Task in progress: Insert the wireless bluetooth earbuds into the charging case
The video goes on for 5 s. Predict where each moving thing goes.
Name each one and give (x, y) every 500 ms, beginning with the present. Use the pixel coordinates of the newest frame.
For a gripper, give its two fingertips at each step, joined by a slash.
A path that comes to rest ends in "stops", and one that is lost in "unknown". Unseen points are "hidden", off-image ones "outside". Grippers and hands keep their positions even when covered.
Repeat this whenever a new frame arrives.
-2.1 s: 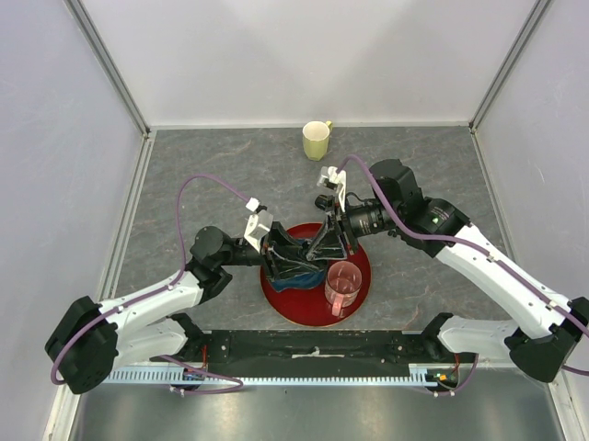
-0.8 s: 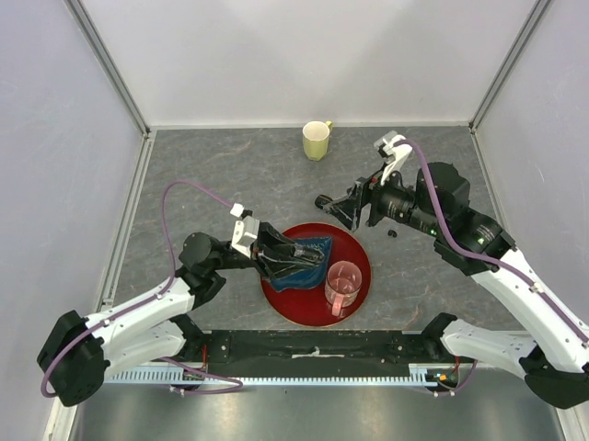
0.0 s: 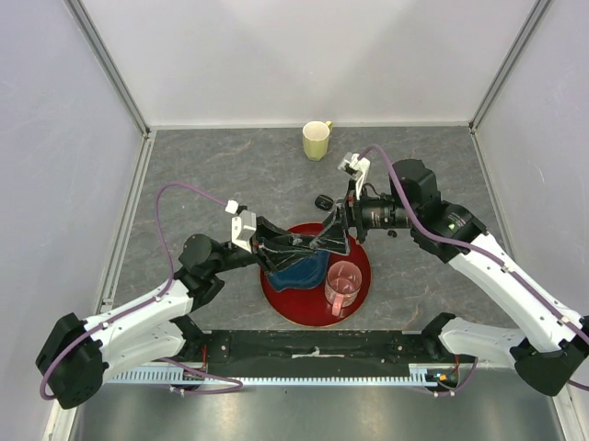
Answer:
robot's right gripper: (311, 243)/(322, 225) (311, 245)/(324, 227) (311, 244)/(324, 227) (311, 242)/(324, 224) (311, 232)/(326, 216) (317, 221)/(334, 204) (384, 176)/(403, 180) (400, 213)/(410, 223) (392, 223)/(400, 230) stops

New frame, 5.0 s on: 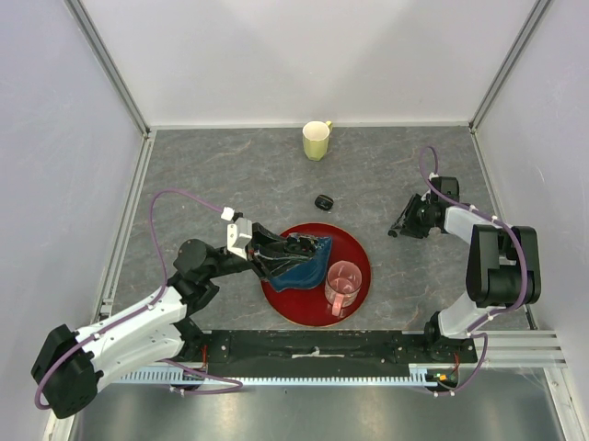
small black earbud: (392, 233) (392, 234) (392, 234) (392, 235) (392, 239) (391, 242) (390, 245) (389, 249) stops
robot's right gripper: (394, 227)/(401, 232) (392, 228)/(399, 232) (392, 229)/(398, 232) (391, 231)/(397, 233) (391, 233)/(394, 234) (390, 237)/(396, 239) (389, 240)/(395, 242) (389, 243)/(392, 245) (386, 246)/(389, 247) stops

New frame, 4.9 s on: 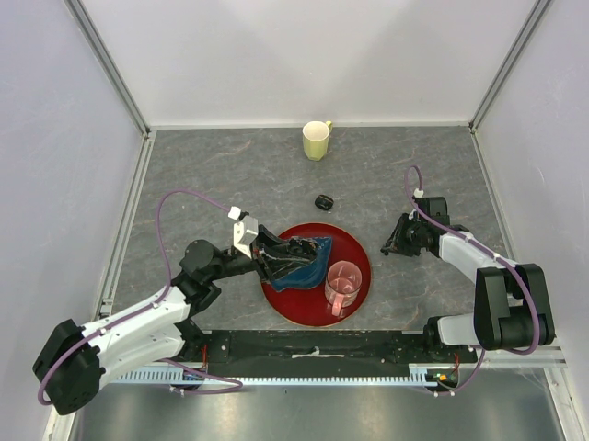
small black earbud: (385, 251) (387, 252) (387, 252) (387, 252) (387, 252) (388, 253) (388, 251) (378, 217) (359, 202) (345, 229) (336, 248)
robot's right gripper: (384, 247)/(389, 249) (385, 243)/(391, 246) (384, 239)/(395, 243) (384, 246)/(391, 248) (385, 249)/(391, 251) (387, 251)/(391, 252) (388, 250)/(389, 250) (380, 218)/(380, 218) (359, 200)/(359, 200) (351, 222)/(351, 222) (334, 247)/(334, 247)

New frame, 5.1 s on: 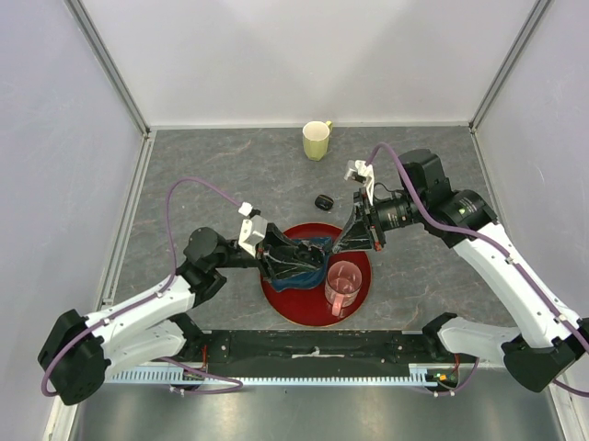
robot's right gripper: (333, 248)/(333, 248) (334, 251)/(334, 251) (334, 248)/(334, 248) (331, 238)/(331, 238) (334, 243)/(334, 243) (335, 248)/(335, 248) (333, 248)/(333, 248) (329, 250)/(329, 250) (327, 254)/(327, 254) (326, 257)/(328, 247) (326, 240)/(334, 219)

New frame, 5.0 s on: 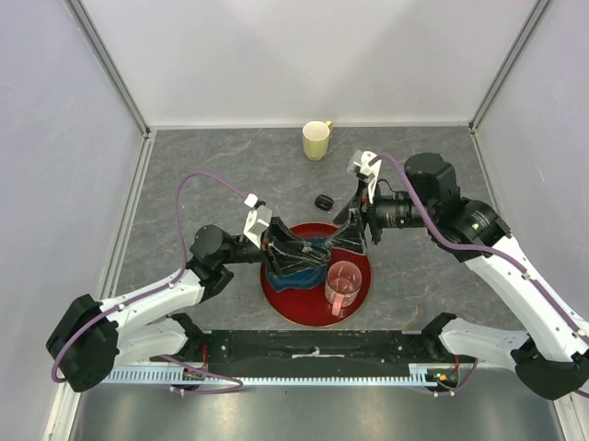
black charging case: (316, 252) (312, 247) (310, 241) (301, 230) (278, 204) (284, 189) (294, 191) (295, 198) (294, 203) stops
robot's left gripper: (322, 254)/(321, 263) (317, 250)/(317, 258) (314, 241)/(316, 249) (315, 240)/(317, 246) (284, 211)/(289, 213) (292, 198)/(295, 196) (298, 196)/(301, 193) (301, 205)/(305, 202) (295, 209)/(306, 200) (271, 198)/(289, 190) (243, 202)/(266, 199)
robot's right gripper: (326, 242)/(333, 221) (324, 213)/(343, 196) (309, 216)/(325, 209) (304, 227)/(318, 219) (334, 205)/(362, 206) (341, 217)/(368, 219) (340, 219)/(367, 222) (342, 218)/(368, 221) (346, 220)/(372, 223) (350, 219)/(377, 222) (406, 207)/(433, 222)

